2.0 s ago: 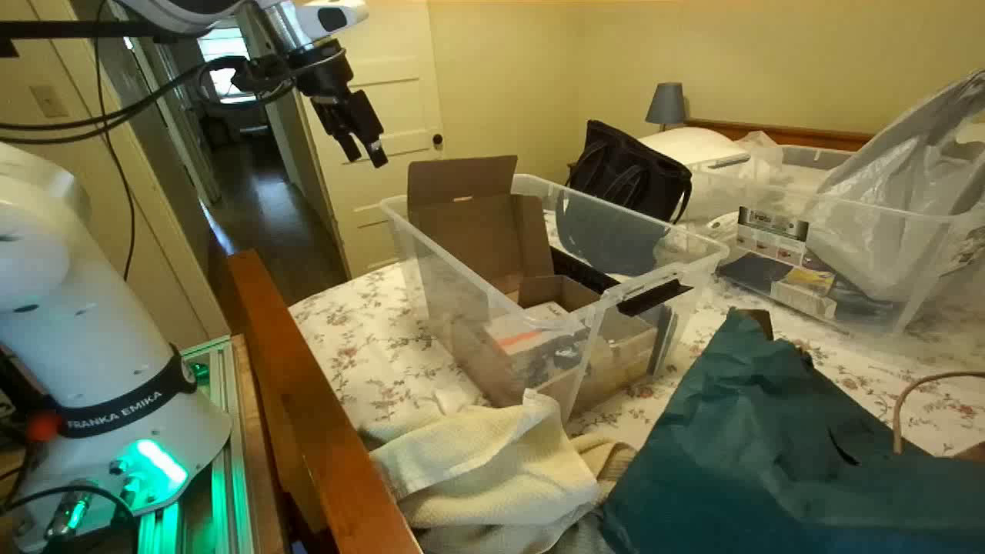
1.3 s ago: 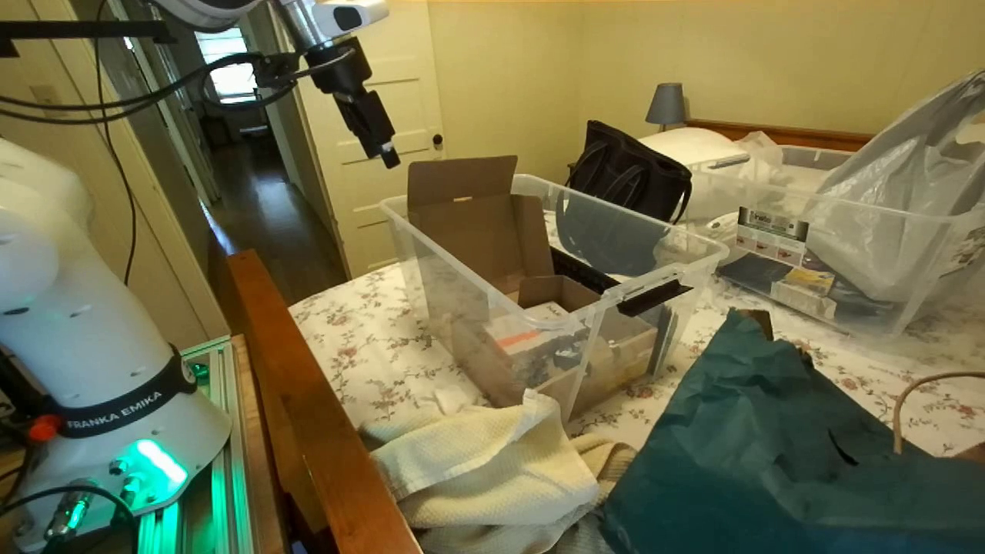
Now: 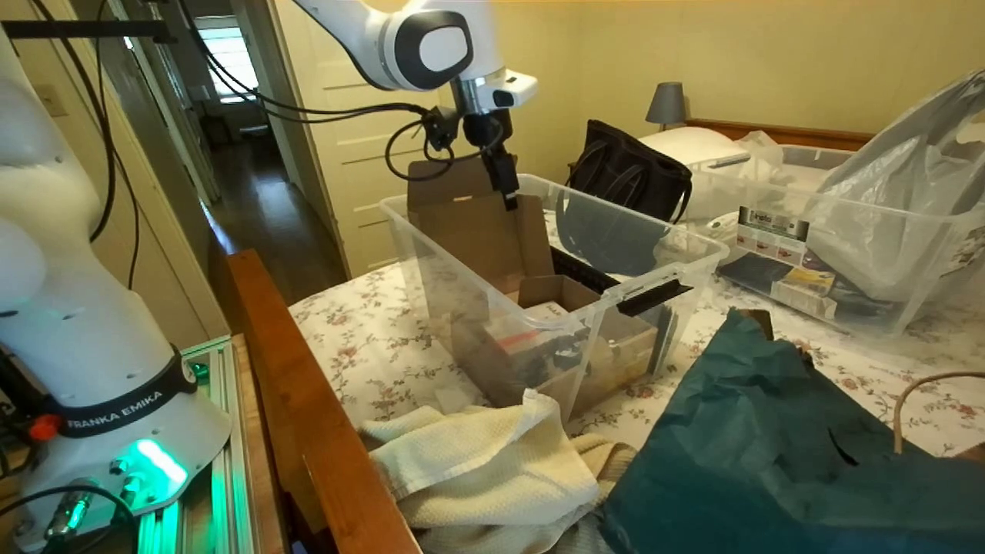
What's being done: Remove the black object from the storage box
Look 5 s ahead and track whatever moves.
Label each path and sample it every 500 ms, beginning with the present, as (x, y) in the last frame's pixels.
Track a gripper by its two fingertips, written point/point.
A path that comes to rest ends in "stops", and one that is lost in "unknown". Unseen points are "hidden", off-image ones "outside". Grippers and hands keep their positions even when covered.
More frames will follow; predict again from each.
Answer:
gripper: (512, 209)/(500, 191) (518, 234)/(510, 214) (544, 281)/(535, 260) (555, 303)/(537, 283) (552, 316)/(533, 297) (543, 327)/(524, 308) (554, 336)/(536, 316) (564, 339)/(547, 321) (566, 343)/(559, 335) (580, 332)/(579, 332) (582, 331)/(578, 324)

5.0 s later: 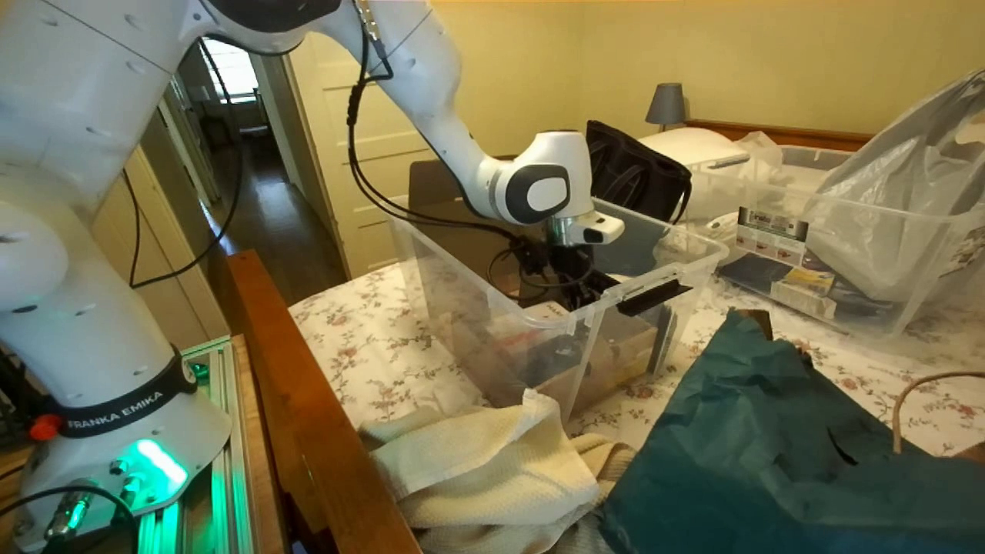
gripper: (582, 331)/(578, 324) (567, 343)/(554, 326) (558, 345)/(540, 326) (554, 348)/(537, 330) (554, 348)/(543, 335) (554, 347)/(552, 343) (552, 344)/(552, 344) (554, 338)/(554, 338) (562, 321)/(562, 320) (572, 338)/(566, 325) (563, 342)/(566, 322)

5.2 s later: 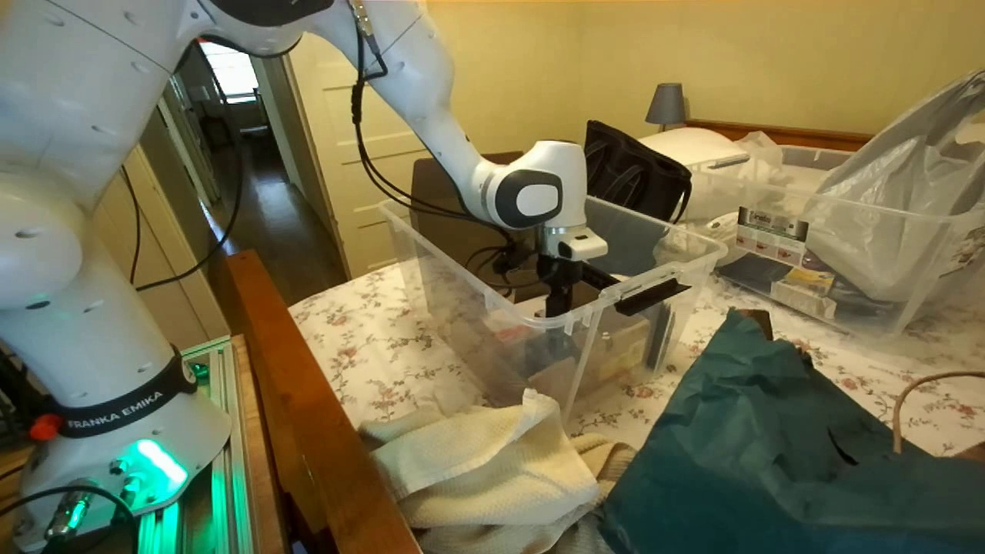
gripper: (557, 347)/(564, 327) (553, 358)/(566, 336) (563, 360)/(580, 336) (570, 359)/(588, 336) (579, 358)/(589, 345) (584, 359)/(584, 358) (586, 352)/(587, 351) (595, 332)/(607, 315) (586, 330)/(609, 299) (578, 337)/(599, 306) (579, 337)/(600, 306)

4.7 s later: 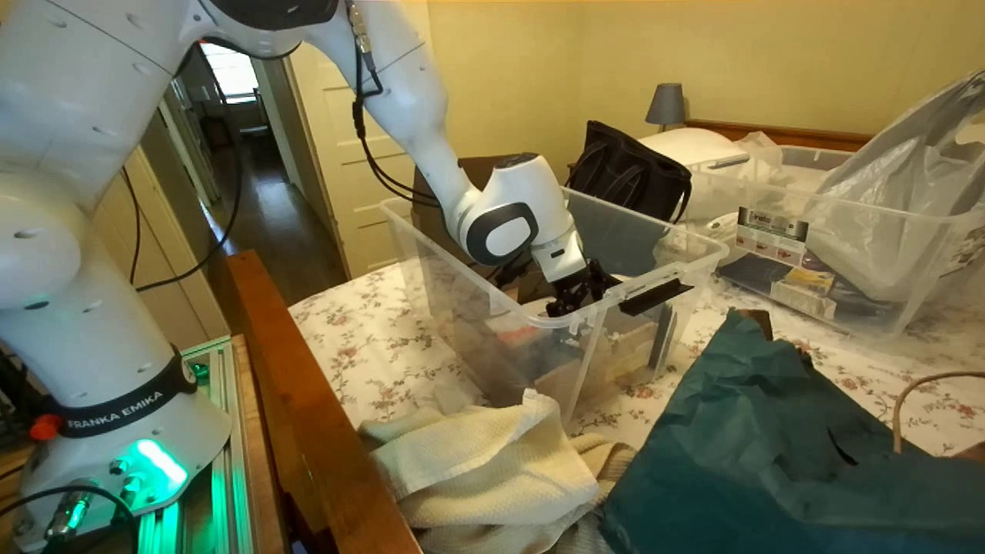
small black object: hidden hidden hidden hidden hidden hidden hidden (624, 299) (632, 252) (641, 206) (646, 192)
gripper: (579, 338)/(600, 306) (577, 343)/(598, 312) (579, 358)/(601, 327) (585, 363)/(607, 331) (593, 362)/(609, 338) (615, 338)/(619, 332) (620, 319)/(622, 313) (632, 289)/(634, 283) (627, 243)/(627, 237) (621, 206)/(621, 199) (624, 207)/(624, 200)

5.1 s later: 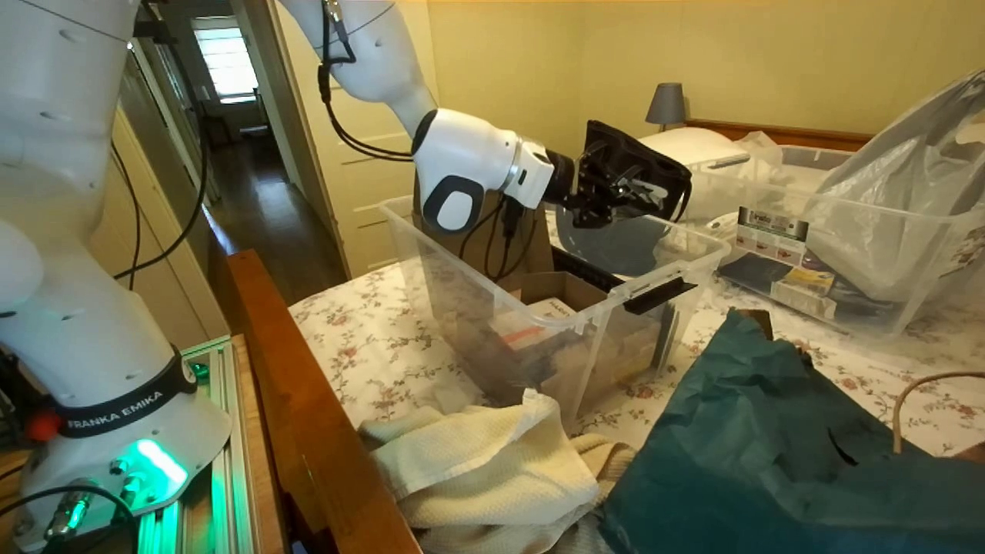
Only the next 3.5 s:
small black object: (646, 192) (661, 174) (666, 151) (668, 153) (677, 217) (691, 311) stops
gripper: (625, 206)/(625, 200) (641, 182)/(642, 175) (649, 162)/(649, 156) (650, 161)/(650, 155) (653, 175)/(655, 152) (649, 177)/(651, 137) (639, 174)/(637, 138) (623, 163)/(611, 133)

